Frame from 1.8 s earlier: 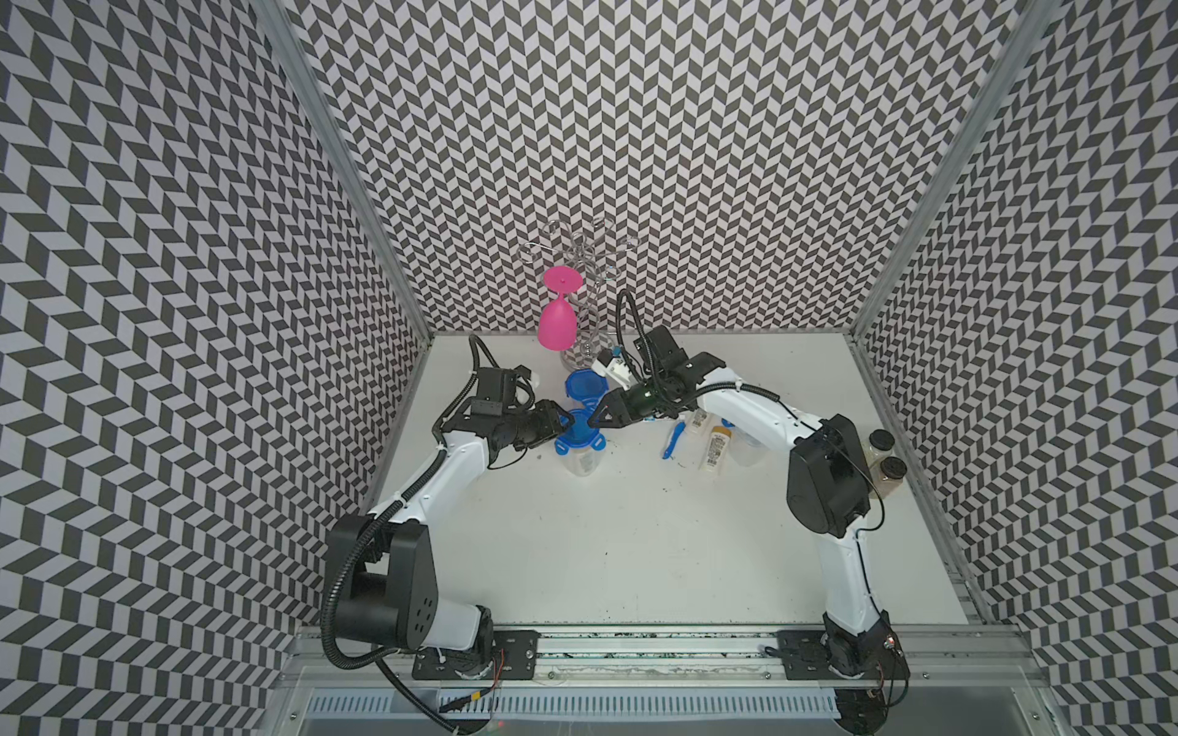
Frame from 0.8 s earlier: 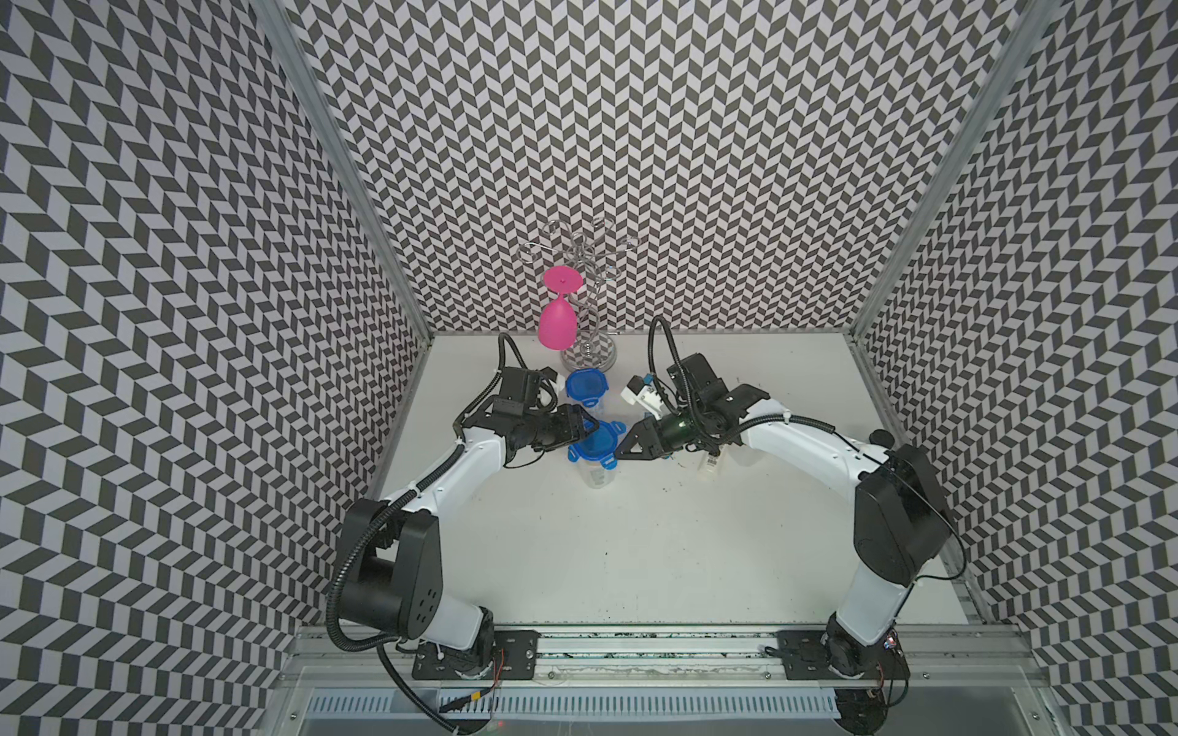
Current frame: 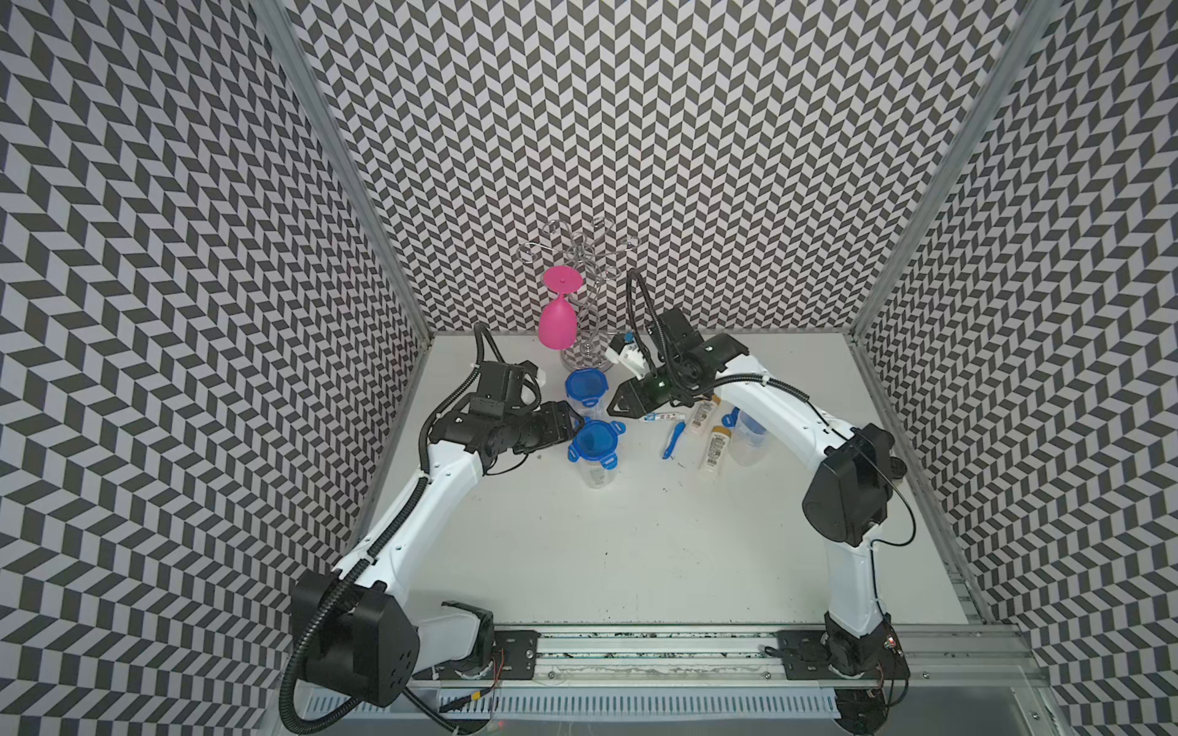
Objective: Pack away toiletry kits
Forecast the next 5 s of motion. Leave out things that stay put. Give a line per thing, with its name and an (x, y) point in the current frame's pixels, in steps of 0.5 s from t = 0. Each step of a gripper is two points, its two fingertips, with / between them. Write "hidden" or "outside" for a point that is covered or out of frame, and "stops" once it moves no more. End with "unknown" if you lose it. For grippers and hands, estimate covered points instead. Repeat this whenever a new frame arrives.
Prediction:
left gripper: (582, 421)/(576, 434) (591, 434)/(585, 447) (594, 439)/(588, 450) (595, 440)/(590, 451) (597, 440)/(591, 451) (598, 440)/(592, 451) (600, 435)/(594, 446) (597, 429)/(592, 440) (572, 407)/(567, 419) (572, 412)/(568, 425) (586, 421)/(583, 436)
right gripper: (607, 408)/(615, 416) (607, 425)/(615, 432) (609, 433)/(616, 440) (608, 436)/(616, 443) (608, 438)/(615, 446) (611, 441)/(618, 447) (615, 442)/(623, 449) (620, 439)/(627, 446) (632, 460)/(640, 467) (628, 465)/(635, 472) (623, 460)/(630, 468)

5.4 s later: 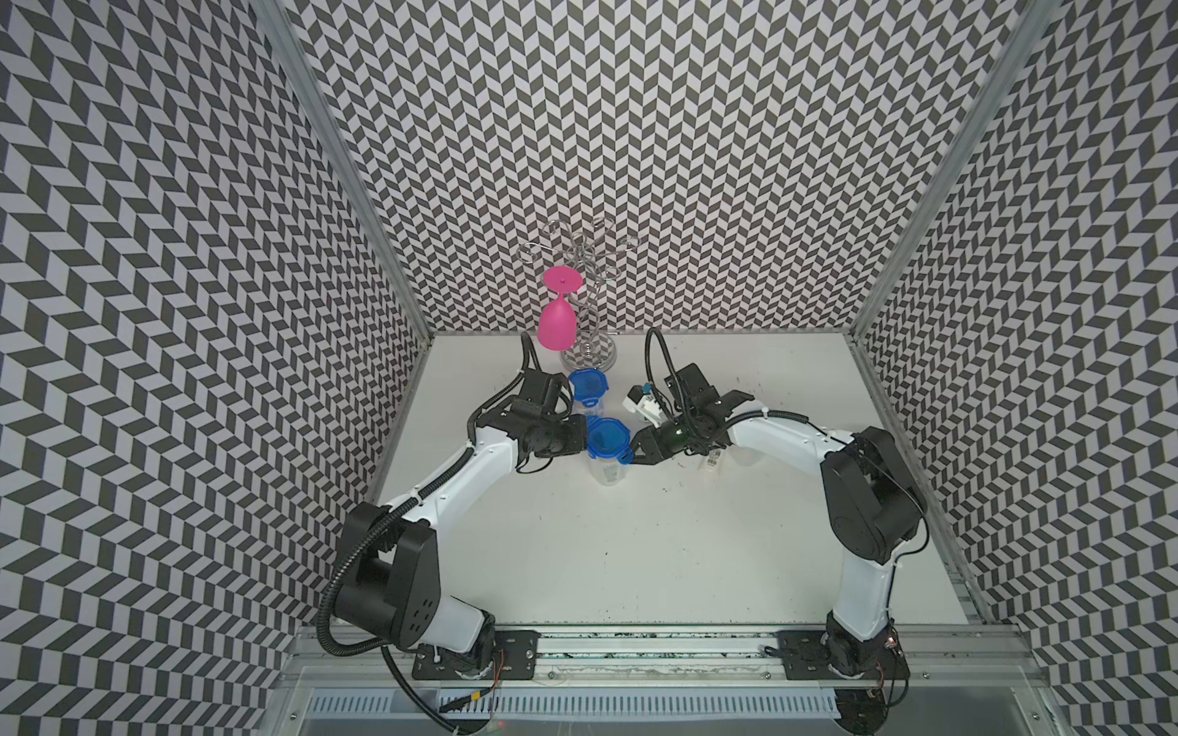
clear container with blue lid: (609, 449) (609, 449) (612, 449) (611, 449) (613, 449) (614, 450) (615, 452) (615, 453) (613, 453) (611, 454) (611, 477)
left gripper: (589, 429)/(587, 443) (589, 442)/(585, 458) (603, 409)/(599, 423) (613, 409)/(608, 422) (616, 418)/(611, 431) (617, 421)/(611, 434) (617, 423)/(611, 435) (617, 423)/(611, 436) (615, 425)/(609, 438) (611, 427)/(606, 442) (618, 438)/(613, 451)

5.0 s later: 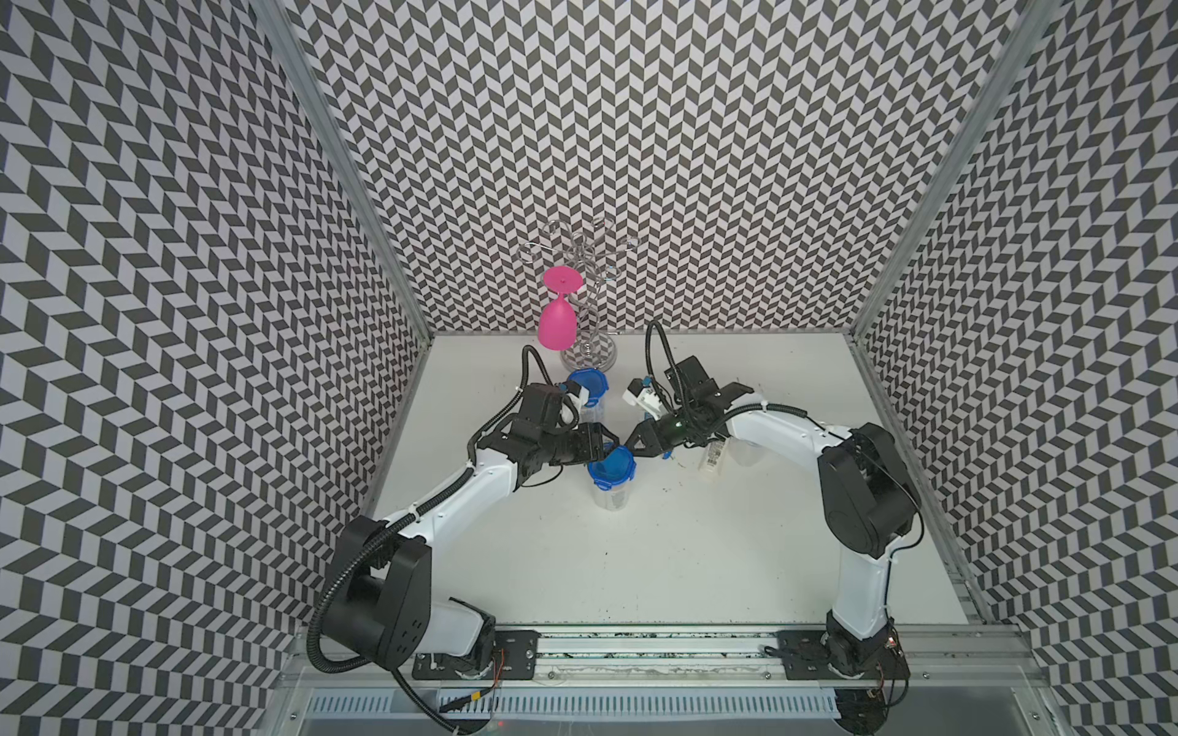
left gripper: (618, 438)/(613, 451) (607, 434)/(602, 445) (583, 429)/(578, 440) (585, 447)/(580, 456) (588, 456)/(582, 466) (591, 463)/(586, 474) (596, 468)/(590, 478) (590, 458)/(584, 471) (587, 442)/(580, 460) (666, 408)/(655, 431) (722, 436)/(710, 456)
right gripper: (626, 447)/(633, 456) (626, 447)/(633, 454) (626, 432)/(635, 440) (604, 456)/(613, 464) (601, 462)/(610, 469) (597, 465)/(606, 472) (597, 467)/(606, 474) (606, 455)/(617, 464) (640, 434)/(659, 447) (751, 407)/(745, 429) (766, 407)/(762, 427)

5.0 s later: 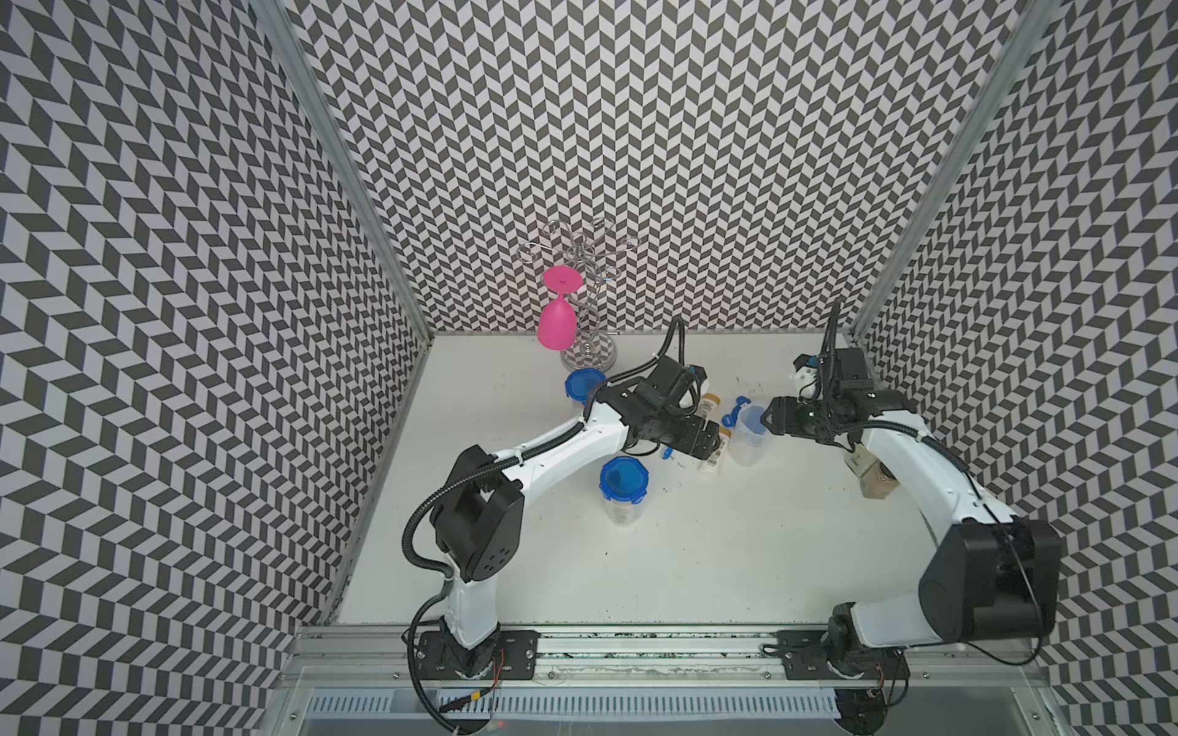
clear open container: (749, 434) (751, 438) (754, 450) (758, 463) (757, 475) (742, 485) (726, 494) (710, 510) stops
small white bottle with orange cap: (716, 445) (716, 445) hidden hidden hidden hidden hidden (683, 405) (700, 443) (707, 458) (716, 475)
left gripper: (722, 436)/(710, 456) (720, 438)/(710, 458) (724, 444)/(713, 464) (728, 450)/(716, 470) (728, 452)/(715, 472) (714, 441)/(702, 461) (700, 430)/(688, 449) (681, 427)/(670, 447) (697, 452)/(700, 465) (705, 462)/(712, 473) (718, 399)/(710, 416)
right gripper: (766, 407)/(762, 427) (769, 412)/(764, 431) (772, 429)/(768, 448) (775, 445)/(772, 465) (774, 459)/(773, 479) (759, 461)/(761, 481) (744, 464)/(749, 482) (731, 464)/(740, 482) (707, 451)/(720, 468) (709, 447)/(716, 460) (711, 455)/(720, 469)

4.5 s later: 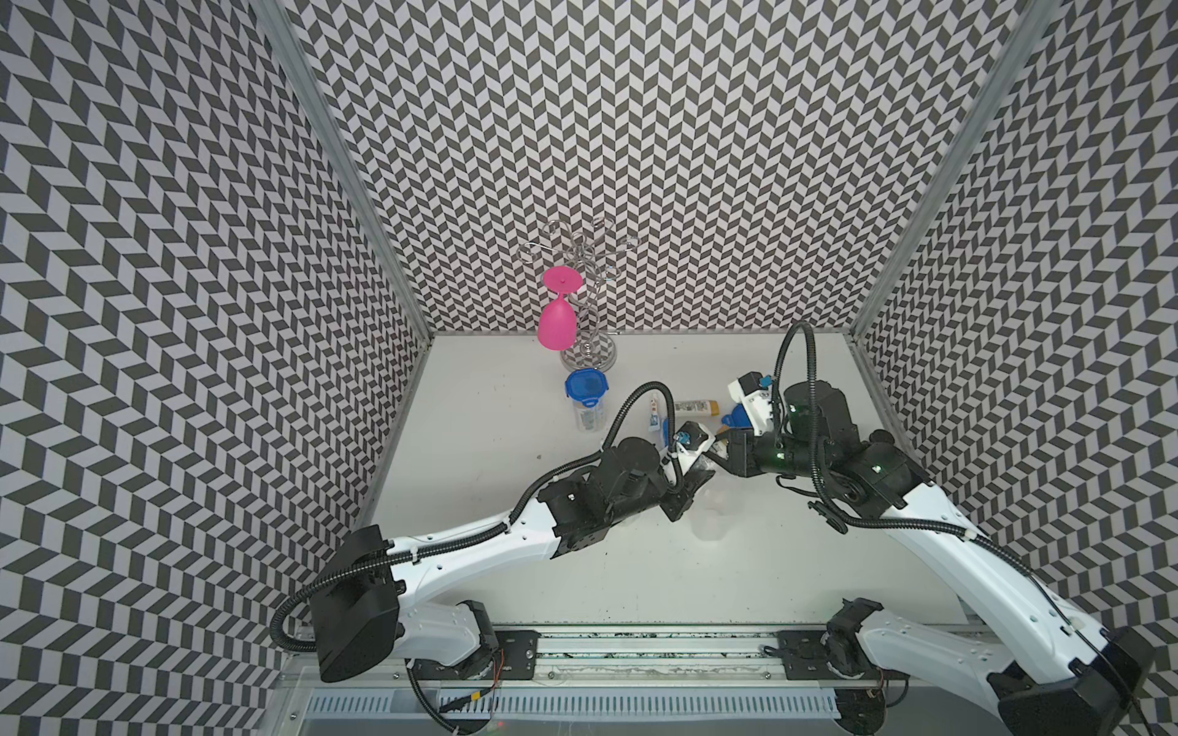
small white bottle with orange cap: (707, 458) (716, 475) (718, 488) (713, 496) (709, 503) (703, 513) stops
small white bottle with orange cap: (696, 407) (696, 407) (696, 407) (696, 407) (700, 407) (702, 405) (704, 395) (707, 385) (716, 410) (725, 436) (714, 462)
left gripper: (705, 462)/(712, 473) (718, 399)/(710, 416) (715, 386)/(701, 404) (706, 401)/(692, 420) (708, 418)/(693, 436) (706, 416)/(691, 434) (701, 405)/(694, 421) (696, 394)/(698, 408) (703, 422)/(708, 435) (710, 451)/(718, 462) (668, 412)/(652, 436)
right gripper: (709, 447)/(716, 460) (711, 455)/(720, 469) (710, 465)/(719, 481) (706, 471)/(716, 489) (704, 472)/(719, 495) (703, 463)/(723, 490) (712, 442)/(732, 465) (722, 421)/(740, 440) (726, 421)/(739, 437) (731, 421)/(738, 434) (712, 436)/(725, 451)

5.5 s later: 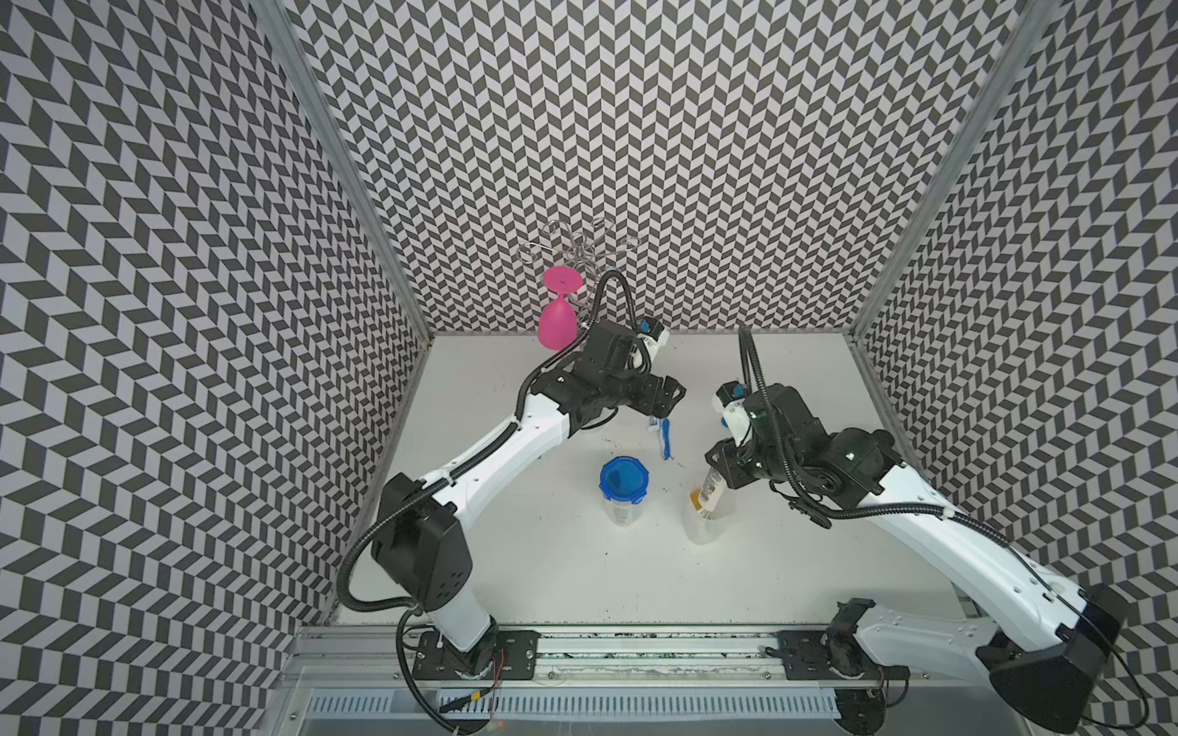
small white bottle with orange cap: (714, 484) (714, 496) (719, 508) (716, 516) stops
blue travel toothbrush: (666, 438) (666, 438) (666, 438) (662, 439) (660, 439) (660, 427) (678, 418) (704, 424) (714, 442) (712, 463) (711, 483)
left gripper: (687, 388)/(670, 412) (694, 407)/(682, 432) (682, 422)/(673, 444) (675, 432)/(666, 447) (672, 436)/(663, 448) (666, 432)/(657, 444) (676, 427)/(669, 439) (695, 432)/(693, 442) (701, 437)/(701, 448) (696, 426)/(692, 441) (691, 415)/(683, 435)
right gripper: (707, 458)/(718, 475) (705, 470)/(716, 487) (707, 482)/(720, 501) (704, 483)/(720, 507) (701, 476)/(721, 505) (716, 451)/(734, 478) (713, 431)/(730, 454) (702, 425)/(717, 444) (704, 433)/(716, 450) (703, 449)/(715, 466) (702, 465)/(714, 482)

